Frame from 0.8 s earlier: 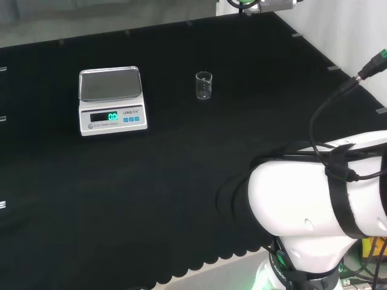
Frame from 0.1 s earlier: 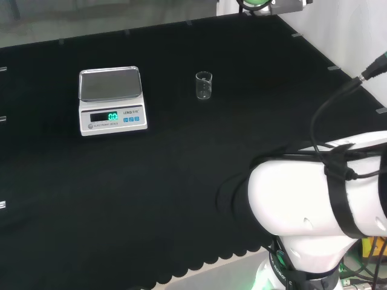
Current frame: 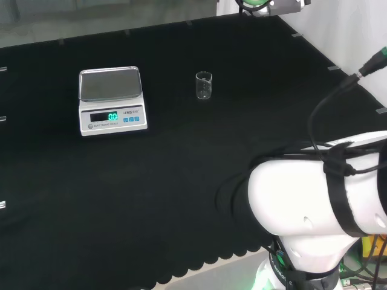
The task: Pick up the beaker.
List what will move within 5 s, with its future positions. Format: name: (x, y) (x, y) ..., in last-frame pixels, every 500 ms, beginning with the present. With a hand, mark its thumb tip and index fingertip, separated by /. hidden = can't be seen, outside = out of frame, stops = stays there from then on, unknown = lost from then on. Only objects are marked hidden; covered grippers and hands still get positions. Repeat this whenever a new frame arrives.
five-fingered robot hand: outside outside outside outside (198, 17)/(238, 13) (195, 23)/(233, 20) (187, 34)/(224, 31) (187, 47)/(222, 43) (186, 59)/(220, 54) (187, 69)/(219, 63) (189, 73)/(220, 66)

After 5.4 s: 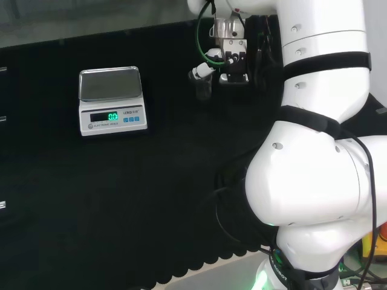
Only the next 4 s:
small clear glass beaker: (204, 86) (204, 86) (204, 86) (203, 86) (201, 86) (200, 85) (199, 86) (198, 80) (198, 72)
five-fingered robot hand: (191, 77)/(221, 68) (193, 87)/(218, 75) (194, 89)/(215, 76) (195, 86)/(212, 74) (193, 82)/(209, 71) (189, 86)/(207, 74) (189, 91)/(206, 78) (188, 85)/(205, 72) (187, 77)/(204, 64)

